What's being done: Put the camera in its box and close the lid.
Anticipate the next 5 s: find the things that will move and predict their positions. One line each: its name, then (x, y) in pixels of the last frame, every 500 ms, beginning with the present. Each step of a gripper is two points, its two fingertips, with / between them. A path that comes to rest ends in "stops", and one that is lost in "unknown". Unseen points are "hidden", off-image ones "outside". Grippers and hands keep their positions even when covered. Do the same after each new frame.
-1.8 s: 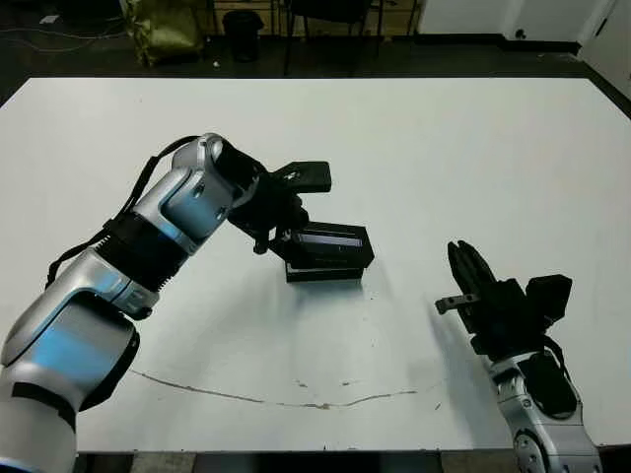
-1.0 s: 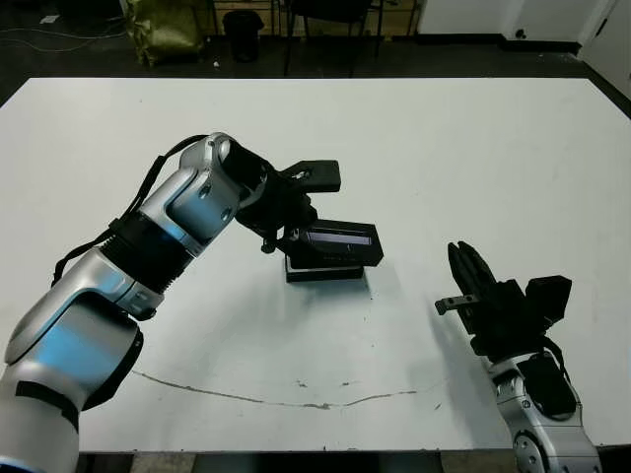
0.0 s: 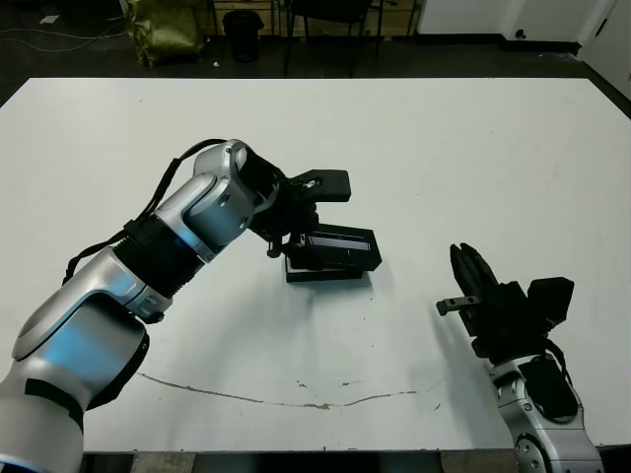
black box lid with window: (339, 247) (343, 251) (340, 251) (336, 252) (332, 253) (330, 253) (327, 255) (325, 257) (323, 258) stops
left gripper: (321, 266)/(319, 236) (324, 269)/(325, 238) (319, 268)/(322, 238) (313, 268)/(318, 240) (308, 268)/(314, 240) (306, 269)/(312, 241) (302, 271)/(308, 243) (302, 274)/(305, 245) (301, 277)/(303, 247) (299, 284)/(299, 245) (299, 285)/(297, 245)

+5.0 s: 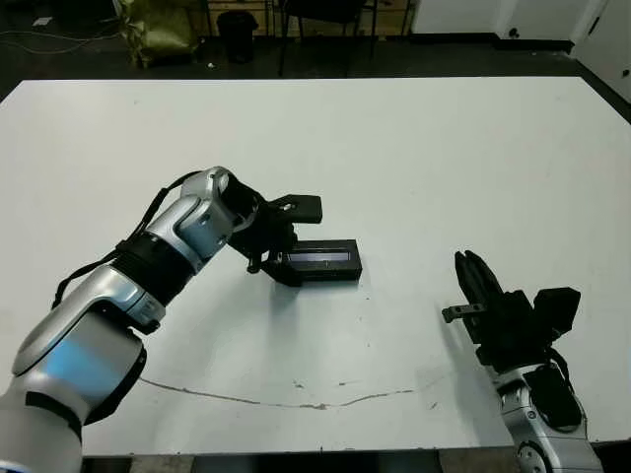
left gripper: (299, 285)/(297, 245) (268, 279)/(265, 238) (238, 273)/(233, 231) (253, 203)/(236, 177) (324, 188)/(311, 178) (344, 212)/(337, 209) (337, 231)/(330, 228) (329, 249)/(323, 247) (248, 195)/(241, 194) (172, 157)/(163, 156) (148, 170)/(139, 171)
right gripper: (457, 252)/(467, 250) (457, 254)/(467, 252) (456, 256)/(466, 254) (455, 254)/(465, 252) (453, 253)/(463, 251) (452, 253)/(461, 251) (452, 254)/(461, 252) (452, 255)/(461, 253) (457, 248)/(467, 246) (462, 236)/(472, 234) (465, 221)/(476, 219)

